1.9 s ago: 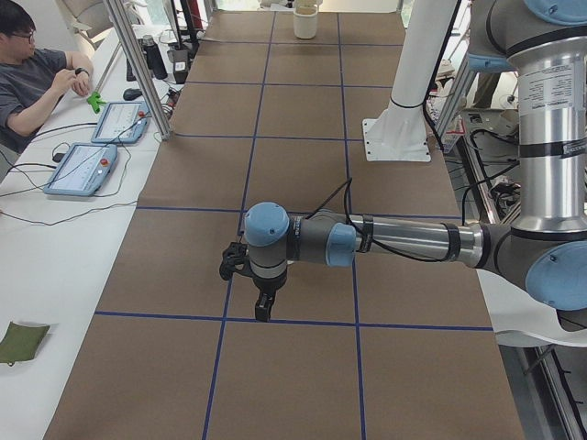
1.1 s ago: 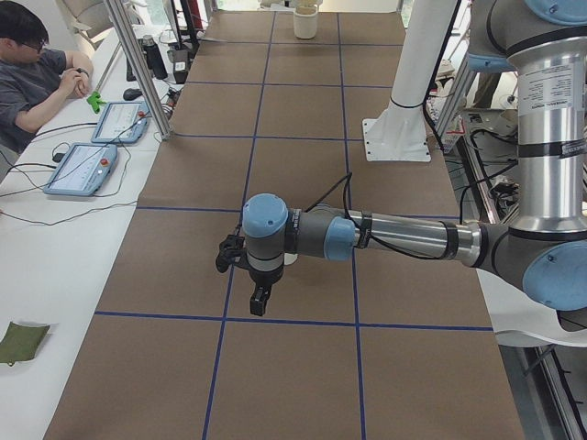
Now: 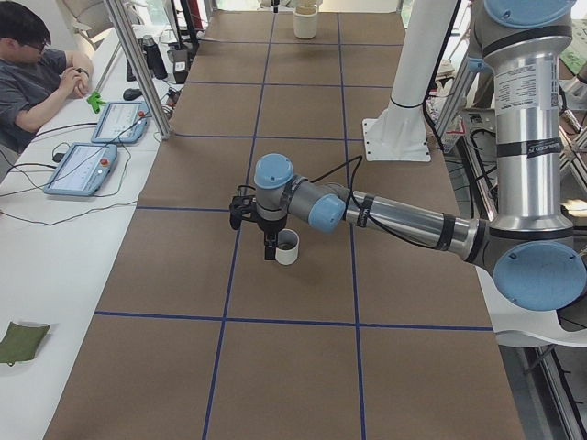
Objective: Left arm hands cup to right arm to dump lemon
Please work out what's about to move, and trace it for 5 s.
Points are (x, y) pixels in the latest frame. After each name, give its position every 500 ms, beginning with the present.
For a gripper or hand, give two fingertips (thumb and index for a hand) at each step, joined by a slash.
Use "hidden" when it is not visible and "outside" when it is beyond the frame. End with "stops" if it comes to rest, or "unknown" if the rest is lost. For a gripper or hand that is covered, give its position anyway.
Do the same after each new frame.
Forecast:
white mug: (284, 247) (284, 247) (284, 243) (284, 239) (271, 220) (244, 181) (225, 143) (232, 113) (242, 104) (251, 96) (258, 92)
robot's left gripper: (270, 257)/(272, 230) (279, 258)/(280, 234) (283, 263)/(284, 240) (284, 256)/(285, 249) (275, 225)/(275, 224) (243, 179)/(243, 178) (228, 140)/(227, 139) (238, 111)/(237, 110) (246, 97)/(246, 96) (255, 93)/(254, 93) (262, 92)/(262, 91)
robot's right gripper: (278, 13)/(275, 7) (277, 13)/(275, 7) (277, 13)/(274, 7) (276, 13)/(273, 7) (272, 11)/(268, 5) (260, 17)/(253, 10) (247, 49)/(240, 41) (264, 75)/(255, 67) (280, 88)/(270, 75) stops

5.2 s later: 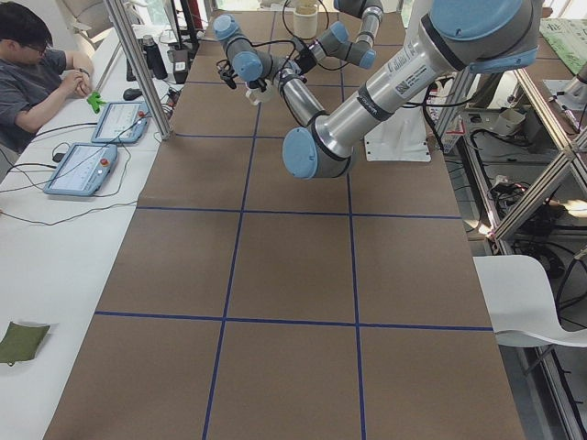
white mug: (260, 91) (266, 90) (272, 89) (275, 87) (276, 87) (277, 86) (277, 86) (277, 84) (276, 72) (277, 57) (284, 35)
robot's left gripper: (264, 91)/(264, 90) (271, 89)/(271, 89) (276, 88)/(276, 87) (279, 88)/(279, 87) (281, 87)/(281, 86) (282, 86)/(281, 85) (282, 85)/(282, 84) (286, 85)/(280, 76) (274, 85)/(263, 69) (260, 97)/(249, 80) (251, 114)/(242, 96)
robot's right gripper: (282, 91)/(272, 77) (282, 91)/(272, 77) (281, 91)/(272, 77) (281, 91)/(272, 77) (281, 91)/(272, 77) (281, 91)/(272, 77) (282, 92)/(273, 79) (282, 92)/(273, 80) (279, 88)/(271, 76) (265, 66)/(262, 56) (269, 35)/(268, 29)

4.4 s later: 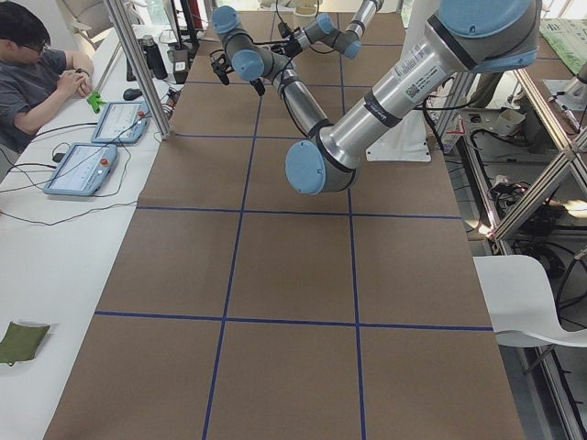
white mug: (275, 61) (283, 40) (290, 18) (297, 7) (303, 6) (307, 5) (309, 3) stops
human hand on the left: (78, 72)/(83, 78) (79, 76)/(85, 82) (81, 80)/(86, 85) (81, 82)/(87, 88) (81, 84)/(87, 88) (83, 86)/(87, 88) (82, 86)/(87, 89) (81, 84)/(86, 87) stops
human hand on the right: (81, 84)/(86, 94) (78, 82)/(84, 91) (76, 80)/(81, 87) stops
robot's left gripper: (262, 94)/(251, 77) (254, 110)/(244, 92) (248, 126)/(240, 107) (246, 127)/(239, 108) (245, 126)/(237, 107) (243, 124)/(235, 105) stops
robot's right gripper: (268, 72)/(264, 62) (265, 42)/(264, 35) (286, 15)/(285, 11) (304, 8)/(302, 9) (309, 2)/(310, 8) outside/(311, 9) outside/(310, 7) outside/(306, 3) outside stops

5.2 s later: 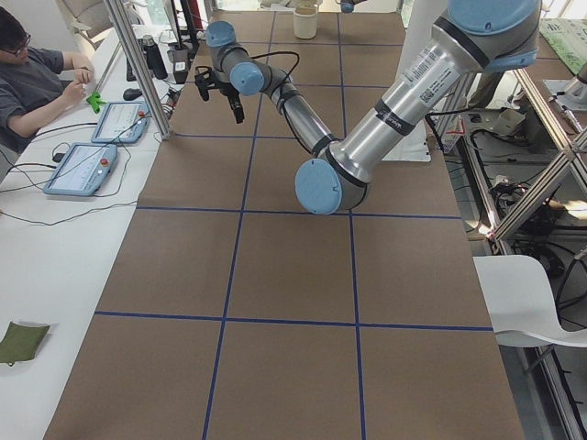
robot's left gripper: (239, 122)/(232, 103) (239, 123)/(232, 104) (239, 123)/(232, 104) (239, 123)/(232, 104) (237, 125)/(231, 106) (237, 128)/(232, 108) (239, 127)/(233, 107) (241, 124)/(236, 104) (244, 110)/(238, 90) (247, 94)/(241, 72) (256, 89)/(251, 67)
robot's right gripper: outside outside outside/(312, 1) outside outside outside (241, 4)/outside (228, 44)/(223, 29) (240, 69)/(235, 53) (257, 80)/(252, 63) (264, 86)/(259, 68)

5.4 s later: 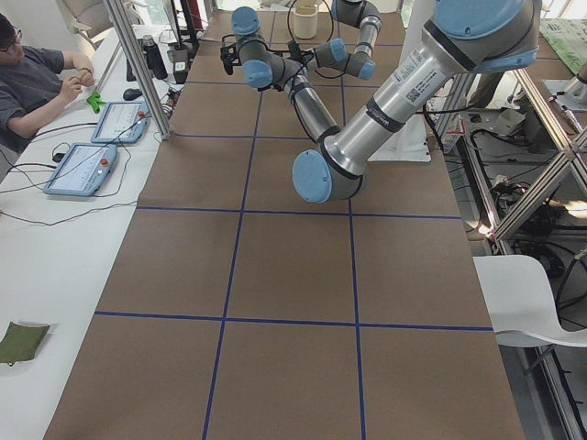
white mug: hidden hidden hidden hidden hidden hidden hidden hidden (228, 81) (223, 125) (217, 170)
robot's left gripper: (261, 89)/(256, 68) (268, 90)/(264, 71) (268, 88)/(266, 74) (268, 84)/(266, 77) (270, 84)/(269, 78) (271, 84)/(270, 79) (269, 83)/(269, 82) (264, 81)/(264, 80) (236, 84)/(236, 82) (207, 118)/(207, 117) (203, 168)/(203, 167)
robot's right gripper: (264, 86)/(260, 68) (264, 86)/(260, 68) (265, 86)/(260, 68) (265, 86)/(261, 69) (265, 86)/(261, 69) (265, 86)/(261, 68) (267, 87)/(262, 67) (267, 87)/(262, 67) (267, 85)/(262, 65) (262, 80)/(256, 65) (244, 63)/(240, 54)

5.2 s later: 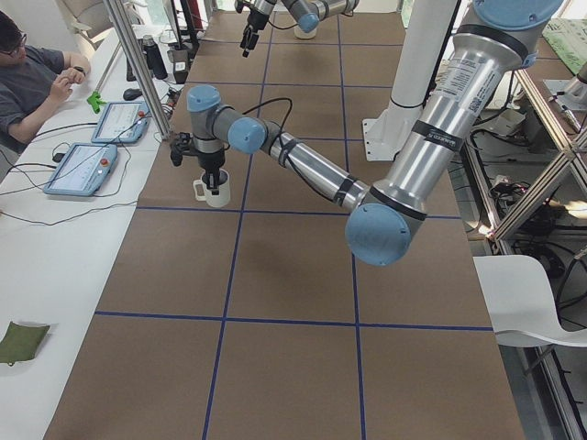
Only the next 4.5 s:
white mug: (215, 189) (240, 217) (265, 243) (273, 245) (281, 247) (284, 247) hidden hidden hidden hidden
robot's left gripper: (215, 193)/(215, 192) (249, 236)/(249, 235) (269, 248)/(269, 247) (285, 251)/(285, 249) (288, 253)/(286, 235) (261, 247)/(265, 224) (228, 279)/(240, 252) (238, 320)/(249, 288) (237, 323)/(248, 292) (236, 316)/(248, 285)
robot's right gripper: (245, 56)/(243, 48) (263, 44)/(263, 36) (281, 36)/(279, 26) (283, 37)/(281, 27) (284, 37)/(282, 27) (284, 34)/(282, 25) (281, 25)/(278, 17) (283, 12)/(283, 5) (287, 10)/(288, 3) (291, 8)/(292, 2)

